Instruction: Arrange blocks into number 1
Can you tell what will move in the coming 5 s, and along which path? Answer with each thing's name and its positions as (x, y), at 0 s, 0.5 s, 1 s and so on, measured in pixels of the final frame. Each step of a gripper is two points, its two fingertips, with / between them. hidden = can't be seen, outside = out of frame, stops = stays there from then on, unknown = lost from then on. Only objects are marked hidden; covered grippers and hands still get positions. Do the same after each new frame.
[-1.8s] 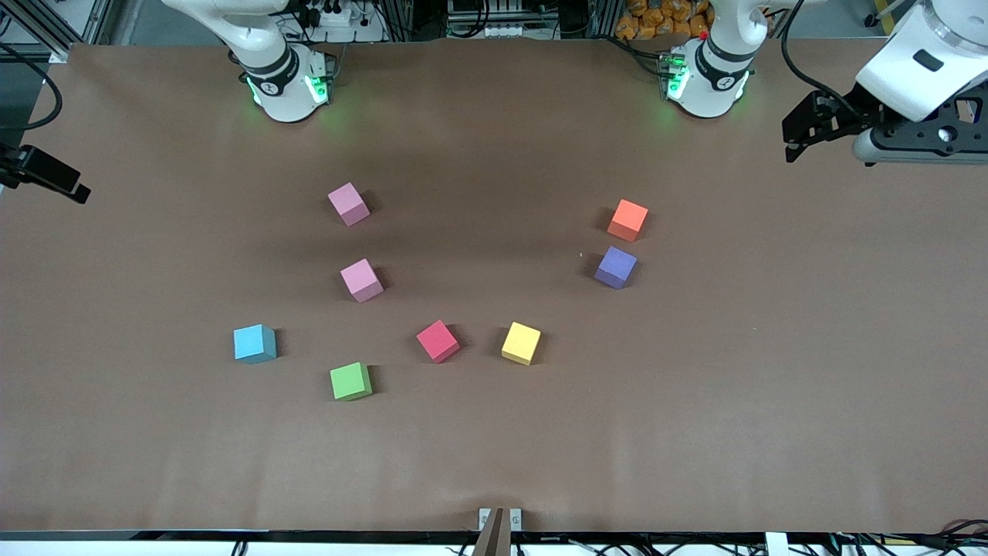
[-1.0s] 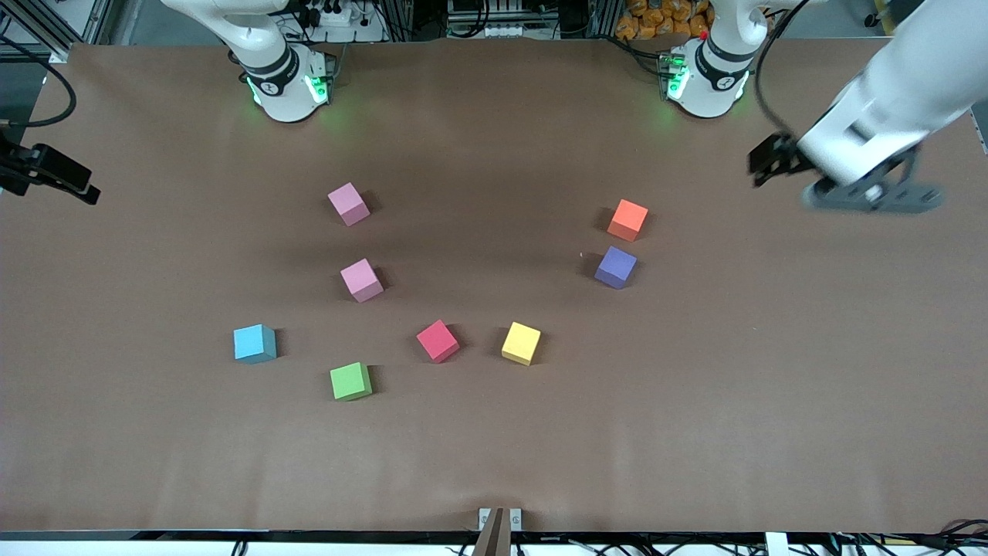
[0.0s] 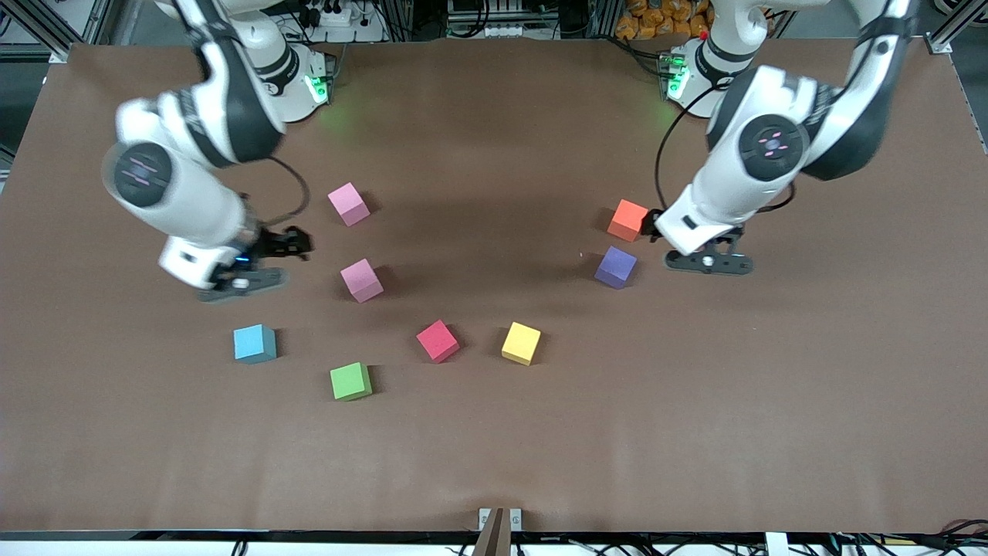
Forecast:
pink block: (361, 280) (362, 281) (362, 282) (367, 281) (378, 277) (390, 273) (410, 263) (439, 247) (465, 233) stops
robot's left gripper: (655, 239)/(705, 243) (618, 240)/(661, 249) (605, 243)/(646, 256) (594, 249)/(633, 263) (589, 257)/(627, 272) (594, 261)/(632, 276) (595, 264)/(633, 279) (595, 263)/(633, 278) (603, 261)/(640, 278) (601, 258)/(637, 275) (599, 258)/(628, 270)
robot's right gripper: (252, 269)/(301, 257) (315, 275)/(356, 256) (331, 290)/(367, 270) (341, 289)/(377, 269) (346, 286)/(378, 267) (354, 281)/(377, 272) (413, 241)/(436, 239) (443, 223)/(466, 221) (451, 229)/(476, 226) (434, 233)/(475, 231) (368, 257)/(411, 253)

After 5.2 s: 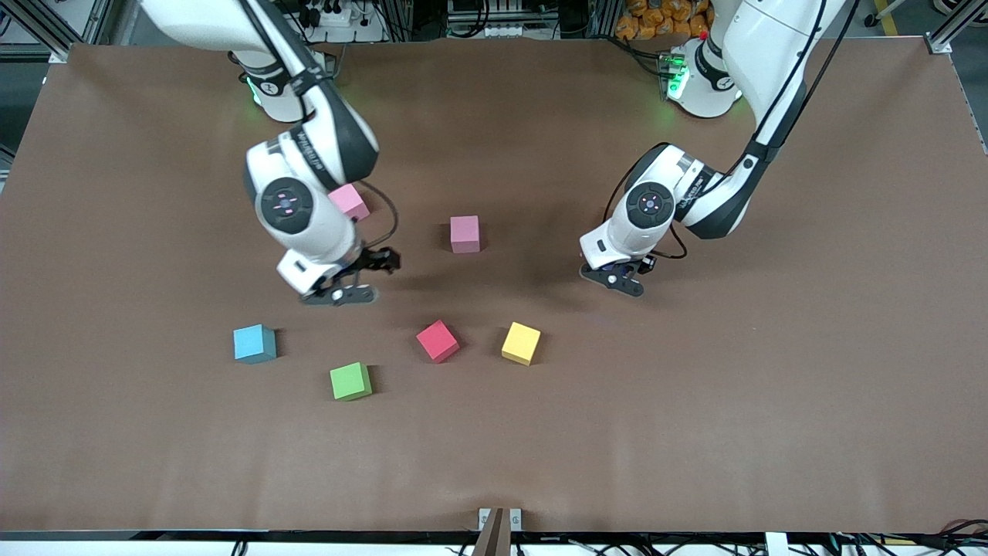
purple block: hidden hidden (536, 209) (494, 178) (476, 178) hidden hidden hidden hidden hidden hidden
robot's left gripper: (601, 260)/(626, 269) (577, 254)/(604, 257) (524, 210)/(549, 208) (480, 169)/(505, 167) (455, 178)/(479, 176) (455, 184)/(479, 183) (460, 198)/(484, 196) (458, 199)/(481, 198) (456, 202)/(480, 201) stops
robot's right gripper: (345, 272)/(389, 270) (265, 313)/(312, 314) (214, 339)/(257, 328) (230, 338)/(271, 325) (219, 339)/(260, 325) (230, 337)/(269, 325) (230, 341)/(270, 329) (232, 342)/(270, 333) (241, 342)/(266, 337) (244, 346)/(270, 342) (250, 341)/(277, 340)

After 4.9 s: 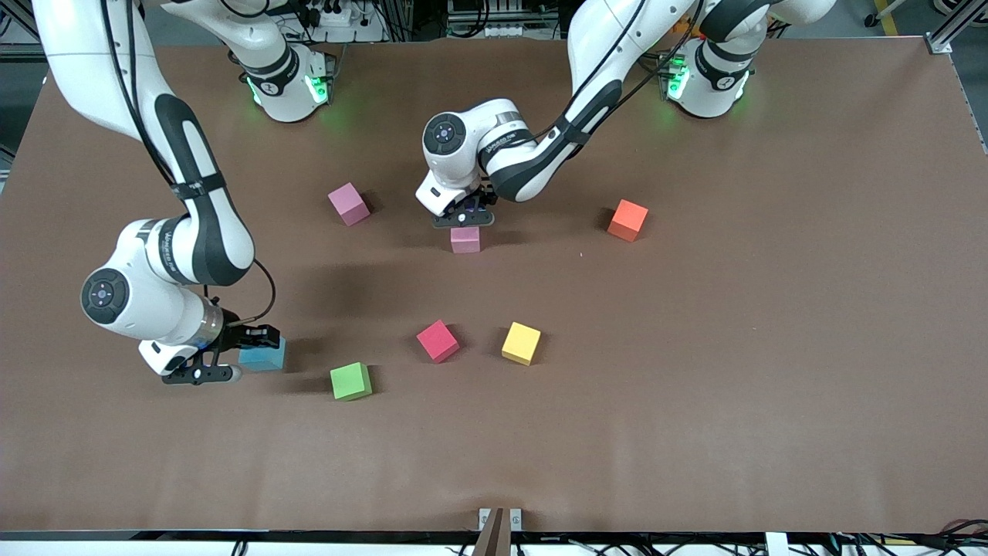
light blue block: (262, 352) (280, 325) (299, 303) (330, 296) (366, 295) (412, 291) (452, 278) (466, 263) stops
robot's left gripper: (457, 209)/(480, 207) (456, 212)/(481, 210) (440, 209)/(479, 205) (461, 211)/(503, 203) (537, 213)/(578, 213) (593, 208)/(632, 221) (593, 214)/(632, 227) (600, 211)/(637, 226) (606, 213)/(642, 229) (607, 214)/(642, 230) (616, 220)/(640, 230)
robot's right gripper: (249, 345)/(276, 343) (268, 318)/(295, 319) (289, 292)/(315, 295) (299, 284)/(324, 288) (348, 282)/(374, 287) (407, 281)/(432, 284) (441, 270)/(467, 271) (455, 252)/(480, 252) (447, 251)/(487, 251) (390, 296)/(432, 302) (334, 341)/(377, 340)

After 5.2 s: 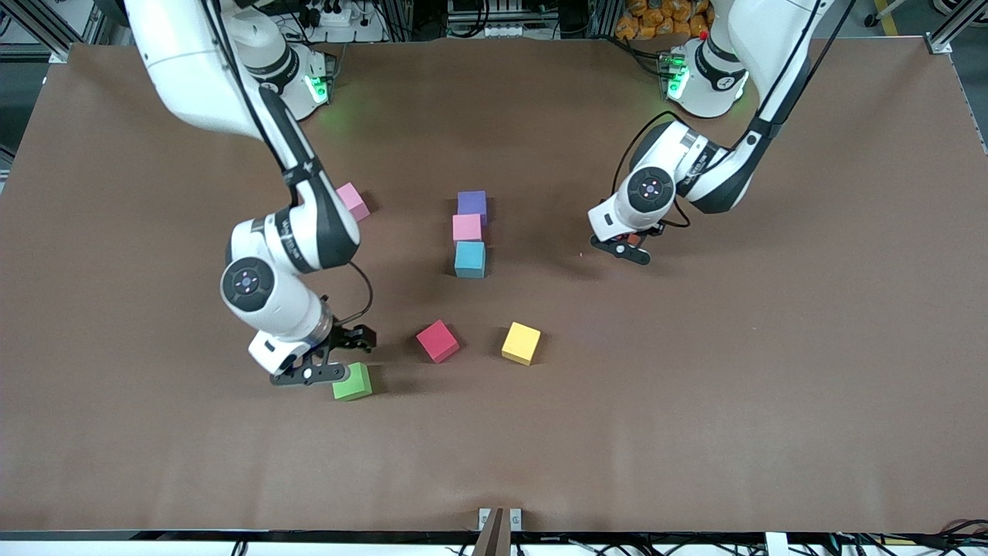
orange block: (631, 229) (572, 199) (513, 170) hidden hidden hidden hidden (479, 190) stops
green block: (350, 381) (350, 381) (350, 381) (350, 381) (350, 382) (346, 384) (339, 379) (329, 342) (333, 307) (338, 294) (355, 292)
robot's left gripper: (614, 221)/(638, 229) (567, 199)/(592, 204) (498, 160)/(523, 162) (459, 164)/(484, 164) (458, 177)/(483, 176) (458, 187)/(483, 185) (459, 188)/(484, 187) (463, 189)/(486, 189) (453, 191)/(491, 190) (453, 180)/(492, 178) (507, 235)/(551, 224)
robot's right gripper: (324, 353)/(367, 348) (304, 379)/(347, 370) (312, 385)/(354, 376) (317, 385)/(360, 375) (326, 386)/(368, 376) (331, 390)/(358, 385) (324, 390)/(349, 386) (311, 349)/(336, 346) (321, 307)/(346, 306) (323, 298)/(348, 297) (345, 292)/(370, 292)

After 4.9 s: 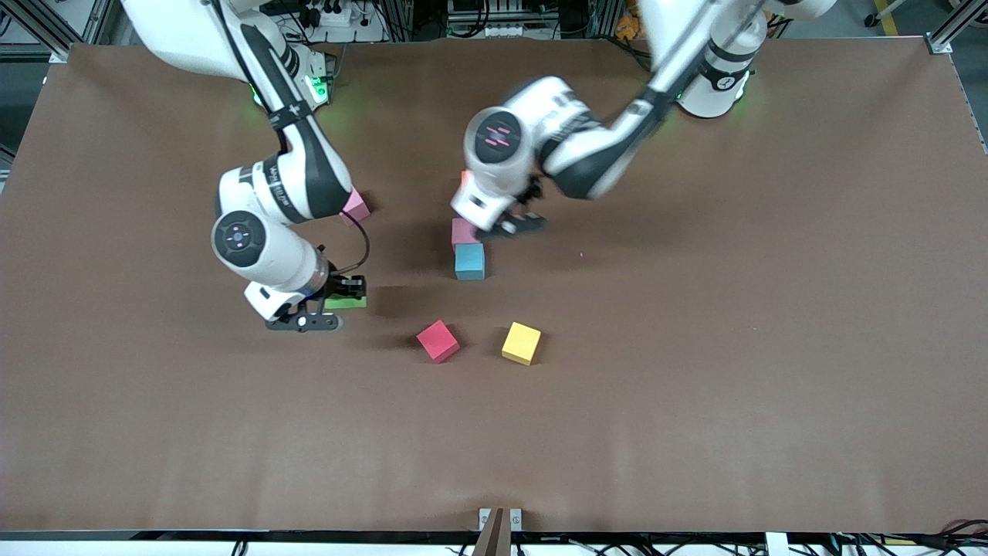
green block: (344, 292) (395, 293) (445, 293) (469, 290) (475, 285) stops
robot's left gripper: (481, 211)/(524, 203) (583, 283)/(629, 266) (671, 311)/(718, 291) (694, 319)/(742, 299) (693, 318)/(742, 299) (695, 311)/(747, 295) (735, 274)/(793, 261) (759, 245)/(821, 232) (815, 200)/(883, 194) (823, 180)/(892, 176) (814, 173)/(883, 173)
robot's right gripper: (334, 295)/(359, 294) (397, 291)/(423, 288) (439, 299)/(464, 295) (453, 291)/(477, 286) (456, 290)/(480, 286) (465, 278)/(490, 275) (451, 282)/(492, 279) (379, 284)/(424, 268) (230, 258)/(288, 249) (98, 215)/(156, 226) (39, 201)/(97, 218)

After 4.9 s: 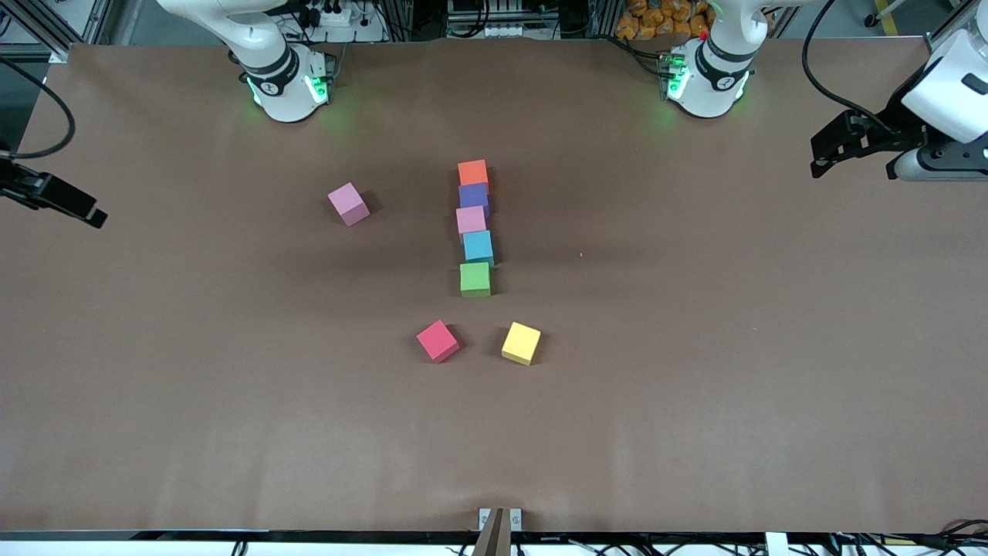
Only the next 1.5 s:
robot's right gripper: (47, 206)/(105, 222) (35, 185)/(94, 201) stops

